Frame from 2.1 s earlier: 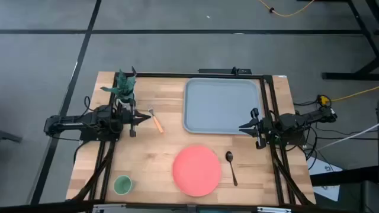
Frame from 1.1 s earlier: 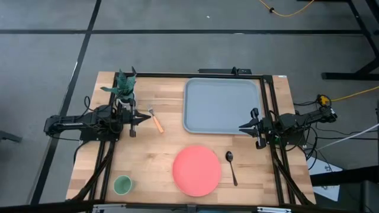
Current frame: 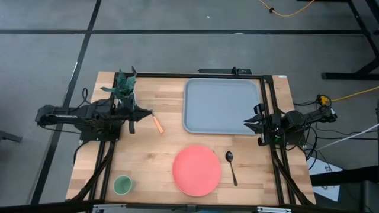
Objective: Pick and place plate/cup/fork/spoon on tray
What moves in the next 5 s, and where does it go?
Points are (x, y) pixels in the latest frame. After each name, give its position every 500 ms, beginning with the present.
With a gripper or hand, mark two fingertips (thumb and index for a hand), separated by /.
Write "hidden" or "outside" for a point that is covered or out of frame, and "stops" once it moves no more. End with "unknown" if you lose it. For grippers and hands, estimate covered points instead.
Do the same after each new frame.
green cup: (123, 185) (123, 185) (123, 185) (123, 185) (123, 185) (123, 185) (123, 185) hidden hidden hidden (174, 122)
robot's left gripper: (152, 113)/(152, 113) (139, 135)/(139, 135) (128, 161)/(128, 161) (126, 172)/(126, 172) (132, 169)/(132, 171) (129, 177)/(130, 182) (128, 175)/(129, 180) (122, 174)/(123, 179) (126, 173)/(127, 179) (142, 168)/(142, 169) (174, 108)/(174, 108)

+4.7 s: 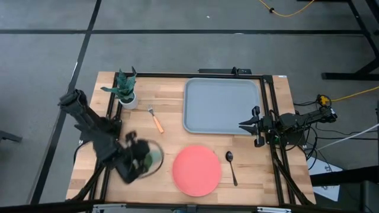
green cup: (151, 159) (189, 96) (193, 81) (193, 82) (194, 88) stops
human hand: outside outside outside (169, 206)/(172, 198) (175, 206)/(179, 197) (176, 203)/(182, 193) outside outside outside outside outside
robot's left gripper: (151, 149)/(151, 149) (186, 88)/(186, 88) (194, 76)/(194, 76) (195, 80)/(195, 80) (197, 84)/(197, 85) (198, 81)/(198, 83) (192, 71)/(192, 74) (168, 103)/(170, 106) (162, 114)/(165, 115) (162, 125)/(164, 127) (153, 130)/(155, 132)

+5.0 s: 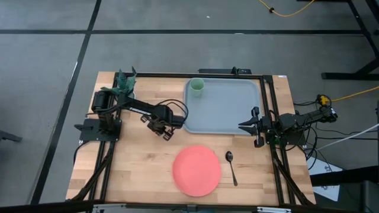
fork with orange handle: hidden hidden (154, 121) (153, 120) (152, 121) (152, 121) (152, 121) (152, 121) (152, 122) (152, 122) (162, 120)
robot's left gripper: (153, 130)/(155, 132) (156, 121)/(159, 121) (150, 122)/(152, 123) (151, 118)/(154, 118) (152, 119)/(154, 119) (150, 117)/(152, 117) (149, 119)/(152, 119) (150, 119)/(153, 119) (149, 122)/(151, 122) (151, 124)/(152, 124) (161, 120)/(162, 120)
robot's right gripper: (239, 127)/(239, 125) (239, 127)/(239, 125) (239, 129)/(239, 127) (239, 129)/(239, 127) (239, 130)/(239, 128) (239, 130)/(239, 128) (240, 131)/(239, 129) (240, 132)/(239, 130) stops

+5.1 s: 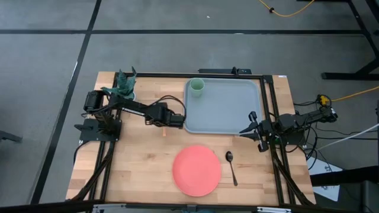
fork with orange handle: (164, 120) (176, 116) (187, 111) (190, 110) (192, 112) stops
robot's left gripper: (164, 118)/(165, 118) (185, 109)/(186, 109) (191, 107)/(191, 107) (191, 108)/(192, 108) (192, 111)/(194, 111) (193, 110)/(195, 110) (200, 110)/(202, 112) (171, 119)/(171, 122) (159, 120)/(159, 123) (156, 117)/(156, 120) (153, 115)/(154, 118)
robot's right gripper: (240, 135)/(240, 133) (241, 136)/(240, 133) (240, 136)/(240, 134) (240, 137)/(240, 134) (241, 138)/(240, 136) (241, 138)/(240, 136) (241, 138)/(240, 136) (240, 138)/(240, 136) (240, 131)/(240, 129) (241, 127)/(241, 125) (247, 119)/(247, 116)

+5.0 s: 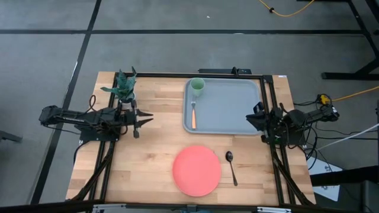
dark metal spoon: (232, 168) (232, 168) (232, 168) (232, 168) (232, 168) (232, 168) (234, 165) (240, 151) (246, 137) (250, 112) (249, 113)
robot's right gripper: (247, 119)/(247, 116) (232, 125)/(232, 123) (229, 148)/(231, 147) (228, 161)/(230, 160) (229, 167)/(231, 166) (231, 168)/(233, 167) (234, 167)/(234, 167) (234, 160)/(234, 160) (247, 137)/(247, 137) (250, 113)/(250, 113) (249, 114)/(249, 114)

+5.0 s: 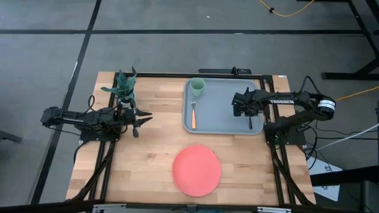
robot's right gripper: (249, 114)/(249, 114) (248, 111)/(250, 111) (246, 110)/(248, 110) (227, 127)/(229, 126) (222, 151)/(224, 150) (219, 156)/(220, 155) (216, 158)/(217, 157) (214, 159)/(215, 158) (209, 163)/(211, 162) stops

